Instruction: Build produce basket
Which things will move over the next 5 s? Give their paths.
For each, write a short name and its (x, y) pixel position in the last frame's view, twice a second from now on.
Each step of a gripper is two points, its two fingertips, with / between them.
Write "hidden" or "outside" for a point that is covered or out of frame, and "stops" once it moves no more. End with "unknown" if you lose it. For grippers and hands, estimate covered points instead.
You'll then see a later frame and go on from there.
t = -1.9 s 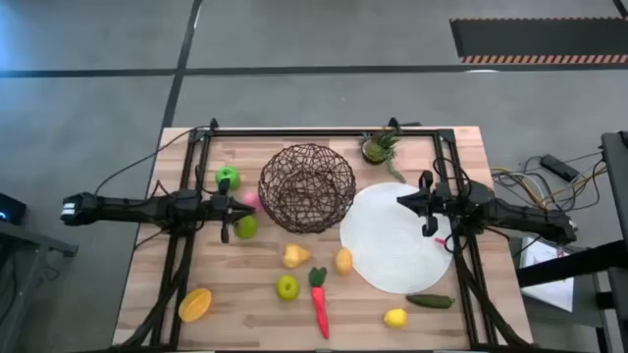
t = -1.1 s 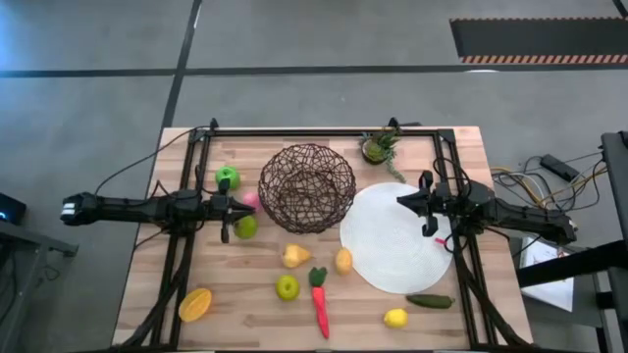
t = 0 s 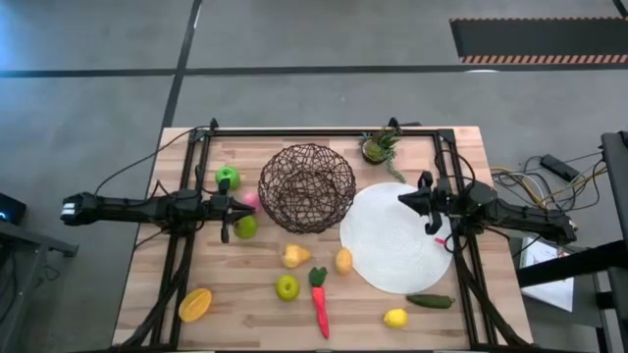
yellow potato: (343, 261) (343, 261) (343, 261) (342, 262) (338, 265) (328, 246) (319, 227) (310, 208) (305, 201) (300, 194) (295, 186)
robot's right gripper: (397, 199)/(397, 199) (390, 221)/(390, 221) (370, 239)/(369, 233) (359, 266)/(359, 251) (345, 279)/(343, 256) (332, 275)/(331, 255) (337, 266)/(336, 251) (308, 213)/(309, 197) (297, 194)/(299, 180) (295, 192)/(297, 176) (299, 181)/(304, 162)

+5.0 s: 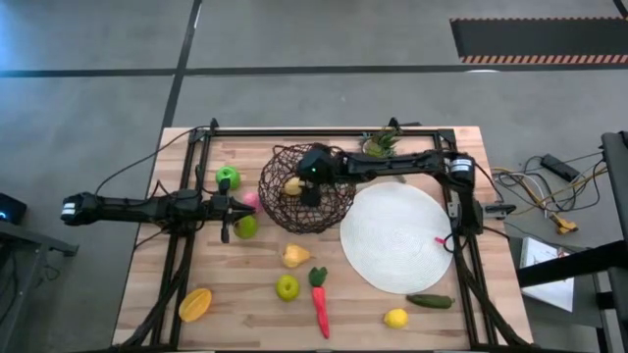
yellow potato: (295, 186) (300, 186) (303, 186) (304, 186) (304, 186) (304, 186) (304, 186) (303, 179) (309, 182) (314, 187) (315, 187)
dark green cucumber: (430, 301) (430, 301) (430, 301) (430, 301) (426, 300) (397, 278) (341, 228) (322, 208) stops
robot's right gripper: (299, 181)/(304, 162) (322, 228)/(324, 205) (399, 287)/(403, 264) (433, 310)/(439, 289) (436, 304)/(438, 293) (411, 284)/(411, 276) (341, 219)/(340, 212) (328, 199)/(325, 192) (329, 198)/(324, 187) (328, 188)/(326, 174) (343, 232)/(341, 216)

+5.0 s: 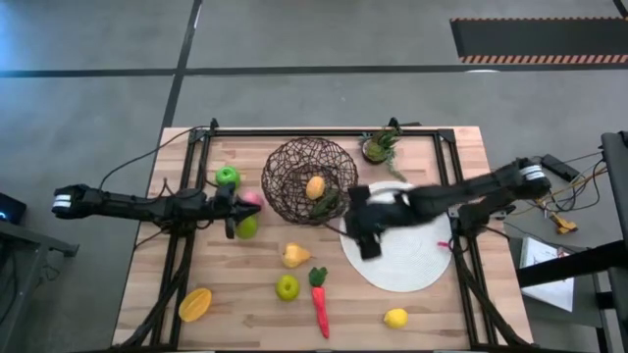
bright green apple: (228, 178) (228, 178) (228, 178) hidden hidden hidden hidden hidden hidden (237, 157) (244, 155)
robot's left gripper: (260, 207)/(260, 207) (258, 190)/(259, 191) (236, 181)/(241, 185) (222, 172)/(240, 180) (220, 172)/(240, 179) (229, 178)/(248, 185) (229, 169)/(246, 175) (229, 163)/(246, 169) (229, 155)/(248, 162) (227, 148)/(248, 155) (227, 147)/(248, 152)
robot's right gripper: (343, 232)/(341, 216) (367, 284)/(367, 267) (369, 280)/(370, 264) stops

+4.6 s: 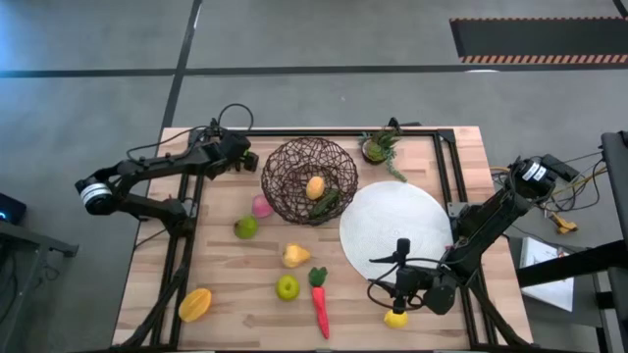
bright green apple: (237, 157) (246, 155) (254, 153) (261, 152) hidden hidden hidden hidden (301, 169) stops
robot's left gripper: (226, 146)/(248, 152) (228, 147)/(249, 152) (234, 149)/(251, 156) (267, 150)/(280, 164) (292, 174)/(306, 190) (289, 167)/(304, 181) (285, 160)/(302, 174) (287, 153)/(304, 169) (289, 184)/(304, 208) (256, 225)/(274, 243) (220, 213)/(243, 221)

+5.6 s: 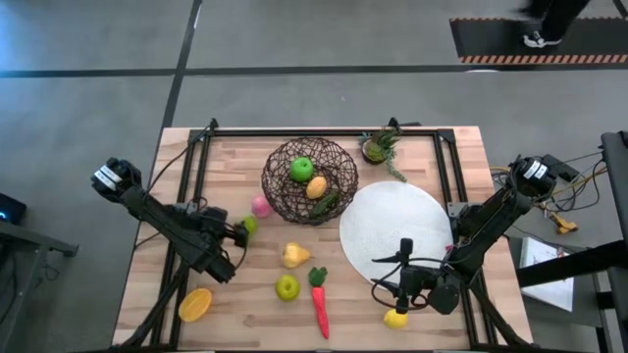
green lime: (245, 227) (244, 226) (243, 226) (259, 223) (281, 219) hidden hidden hidden hidden (296, 199) (296, 199)
robot's left gripper: (222, 214)/(245, 222) (230, 218)/(251, 227) (231, 216)/(248, 223) (241, 221)/(247, 225) (262, 211)/(269, 218) (308, 190)/(314, 198) (304, 186)/(311, 192) (295, 182)/(306, 190) (294, 181)/(307, 194) (277, 251)/(280, 272) (203, 281)/(217, 294)

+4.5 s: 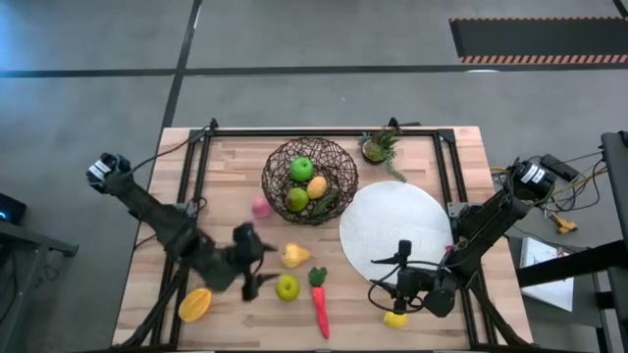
yellow starfruit: (195, 305) (195, 305) (195, 305) (191, 309) (189, 316) (191, 317) (195, 312) (195, 312) hidden (201, 310) (201, 305)
robot's left gripper: (277, 251)/(280, 272) (203, 281)/(217, 294) (198, 293)/(213, 305) (196, 296)/(209, 310) (198, 304)/(203, 309) (213, 306)/(214, 308) (218, 302)/(220, 304) (209, 301)/(211, 304) (195, 303)/(201, 320) (184, 312)/(191, 335) (195, 301)/(198, 324)

